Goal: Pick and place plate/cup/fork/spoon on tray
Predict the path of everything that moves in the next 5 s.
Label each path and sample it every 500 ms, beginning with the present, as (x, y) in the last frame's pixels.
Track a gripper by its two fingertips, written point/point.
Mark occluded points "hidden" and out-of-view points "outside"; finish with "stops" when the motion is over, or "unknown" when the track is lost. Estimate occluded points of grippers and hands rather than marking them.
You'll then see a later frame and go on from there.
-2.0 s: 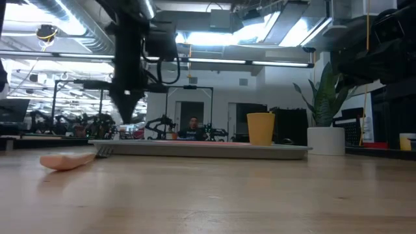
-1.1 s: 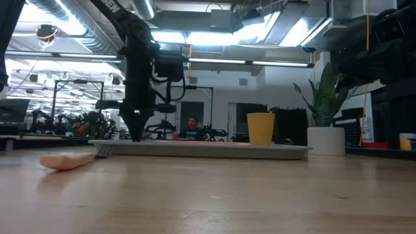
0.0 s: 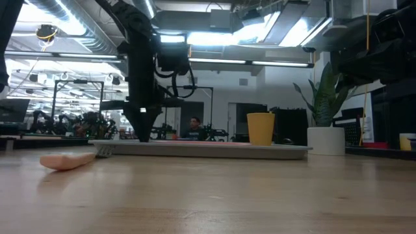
robot's left gripper: (145, 142)/(147, 142) (148, 144)/(148, 144) (145, 147)/(145, 147) (141, 148)/(141, 148) (138, 148)/(139, 148) (133, 148)/(133, 148) (159, 150)/(159, 150) (145, 152)/(145, 152) (140, 152)/(141, 152) (141, 142)/(141, 142) (127, 137)/(127, 137)

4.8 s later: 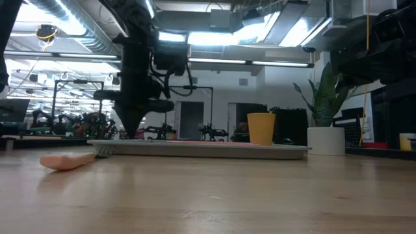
robot's left gripper: (132, 137)/(132, 137) (124, 138)/(124, 138) (123, 138)/(123, 138) (124, 138)/(124, 138) (115, 141)/(116, 141) (112, 142)/(113, 143) (112, 146)/(113, 146) (113, 147)/(113, 147) (115, 148)/(116, 148) (110, 146)/(111, 146) (111, 148)/(112, 149)

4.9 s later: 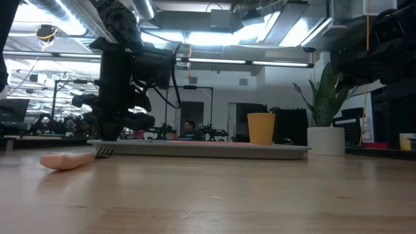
orange-handled fork: (74, 159) (74, 159) (74, 159) (74, 159) (74, 159) (74, 159) (74, 159) (74, 159) (74, 159) (79, 153) (90, 138)
robot's left gripper: (109, 148)/(110, 148) (117, 149)/(117, 150) (123, 149)/(124, 149) (128, 149)/(129, 149) (133, 149)/(134, 150) (143, 144)/(144, 145) (146, 108)/(147, 108) (124, 98)/(125, 98) (95, 126)/(108, 124) (83, 154)/(98, 153) (89, 164)/(95, 164)

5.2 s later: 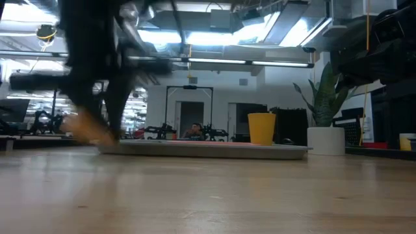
orange-handled fork: (94, 132) (91, 152) (91, 161) (93, 162) (95, 162) (86, 168) (118, 103) (140, 96) (141, 126) (133, 140) (132, 142)
robot's left gripper: (108, 142)/(113, 141) (125, 92)/(125, 92) (119, 115)/(125, 115) (106, 144)/(120, 144) (106, 164)/(121, 163) (111, 168)/(118, 167) (129, 84)/(134, 84) (149, 92)/(152, 93) (139, 130)/(142, 131) (136, 142)/(140, 142) (131, 146)/(138, 147)

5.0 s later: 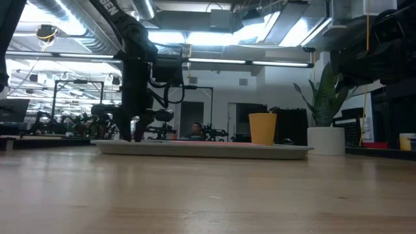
robot's left gripper: (131, 146)/(138, 147) (132, 146)/(139, 147) (134, 135)/(140, 136) (139, 76)/(146, 73) (119, 56)/(121, 54) (112, 75)/(110, 70) (106, 70)/(101, 66) (103, 91)/(99, 88) (107, 92)/(103, 88) stops

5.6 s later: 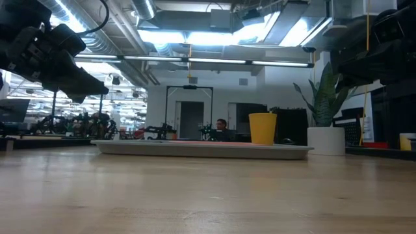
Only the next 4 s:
robot's right gripper: (344, 72)/(339, 74) (344, 72)/(339, 74) (344, 72)/(339, 73) (344, 72)/(339, 74) (344, 72)/(339, 74) (344, 72)/(339, 73) (345, 60)/(340, 62) (346, 53)/(342, 55) (347, 52)/(342, 54)

